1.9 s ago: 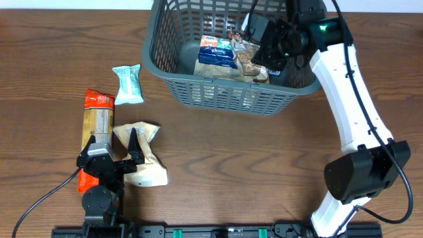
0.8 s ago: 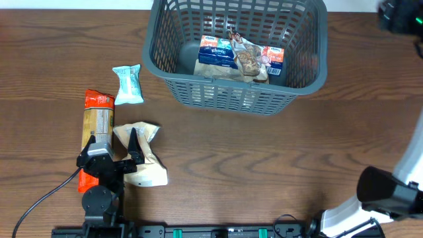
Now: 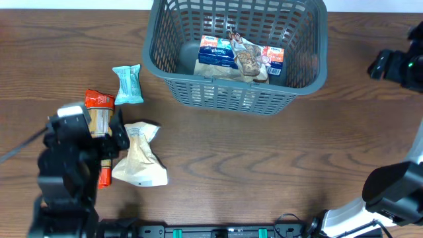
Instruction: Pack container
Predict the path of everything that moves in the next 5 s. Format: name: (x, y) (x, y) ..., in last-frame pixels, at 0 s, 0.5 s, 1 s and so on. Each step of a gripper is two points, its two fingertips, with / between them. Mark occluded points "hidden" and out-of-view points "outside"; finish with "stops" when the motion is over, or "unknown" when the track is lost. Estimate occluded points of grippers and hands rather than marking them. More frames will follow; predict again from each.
robot's left gripper: (73, 115)/(117, 109) (86, 106)/(128, 102) (90, 108)/(131, 105) (102, 111)/(138, 108) (102, 122)/(139, 118) (103, 140)/(139, 132) (114, 148)/(146, 139) (120, 141)/(151, 134) (122, 146)/(152, 139) (122, 152)/(152, 145) (128, 152)/(147, 148)
robot's right gripper: (370, 72)/(405, 83) (347, 93)/(378, 104) (346, 92)/(376, 104) (346, 93)/(376, 105) (346, 93)/(376, 105) (345, 94)/(376, 106) (345, 94)/(375, 107) (345, 96)/(375, 108) stops

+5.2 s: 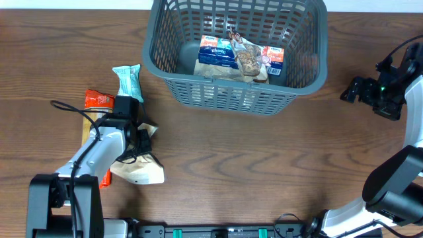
beige paper pouch: (137, 155) (144, 152) (153, 147) (153, 147) (153, 147) (152, 147) (150, 149) (147, 149) (138, 135) (120, 92) (124, 54)
robot's left gripper: (133, 151)/(142, 148) (139, 146)/(147, 145) (133, 108)/(136, 107) (125, 125)/(145, 120) (130, 139)/(151, 134) (133, 149)/(162, 144) (139, 148)/(155, 145) (143, 148)/(150, 146) (138, 136)/(139, 136) (120, 94)/(121, 94) (116, 33)/(117, 33)

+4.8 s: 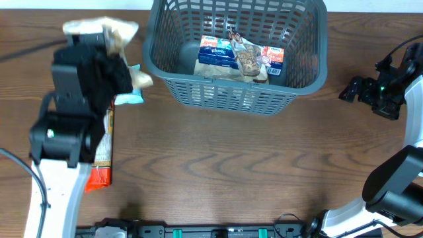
beige paper pouch: (109, 54) (147, 54) (185, 53) (209, 57) (209, 65) (200, 71) (196, 73) stops
robot's left gripper: (113, 54)/(114, 54) (144, 16)/(144, 16) (194, 33)/(195, 34) (201, 58)/(201, 59) (202, 60)/(207, 67) (196, 50)/(206, 62) (139, 21)/(167, 40) (55, 89)/(101, 88) (72, 132)/(110, 130) (70, 137)/(103, 132) (81, 139)/(111, 134)

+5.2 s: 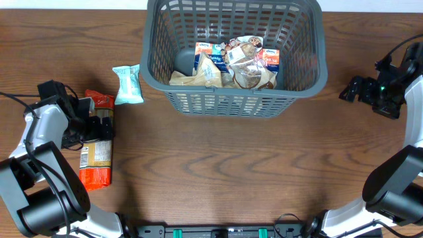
orange-ended spaghetti pack: (96, 141) (97, 141) (97, 140) (97, 140) (96, 139) (95, 139) (91, 137) (90, 106) (99, 67) (132, 37) (178, 31)
robot's left gripper: (81, 139)/(111, 135) (78, 140)/(109, 136) (80, 145)/(111, 141) (87, 146)/(106, 143) (92, 145)/(103, 143) (94, 145)/(102, 144) (89, 141)/(96, 140) (79, 127)/(86, 125) (96, 72)/(104, 73) (132, 31)/(139, 34) (177, 27)/(183, 33)

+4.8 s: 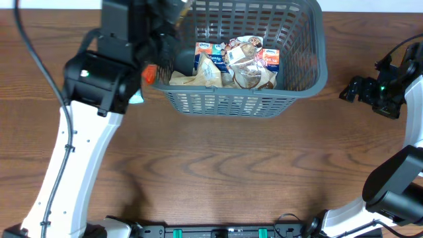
orange-ended spaghetti pack: (169, 28) (198, 38) (215, 54) (224, 64) (219, 60) (211, 53) (213, 59) (217, 74) (218, 81) stops
robot's left gripper: (163, 20)/(170, 25) (199, 37)/(203, 43) (212, 59)/(214, 65) (215, 70)/(217, 76) (213, 61)/(215, 67) (202, 50)/(204, 56) (204, 65)/(206, 71) (204, 62)/(211, 82) (202, 48)/(212, 72) outside/(184, 25) (53, 29)/(91, 28)

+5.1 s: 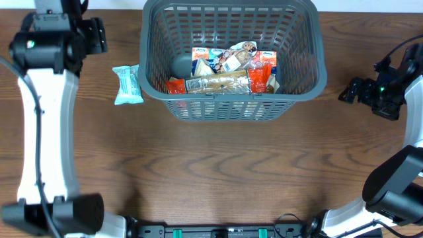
small teal packet: (128, 85) (128, 85) (128, 85) (128, 85) (128, 85) (128, 85) (128, 85) (126, 83) (116, 63) (99, 36) (149, 20)
robot's left gripper: (59, 36)/(94, 34) (91, 61)/(119, 59) (115, 83)/(139, 81) (117, 81)/(140, 79) (117, 80)/(141, 77) (119, 86)/(142, 83) (124, 86)/(134, 85) (126, 91)/(132, 91) (115, 66)/(121, 65) (90, 35)/(97, 34) (150, 21)/(157, 26)

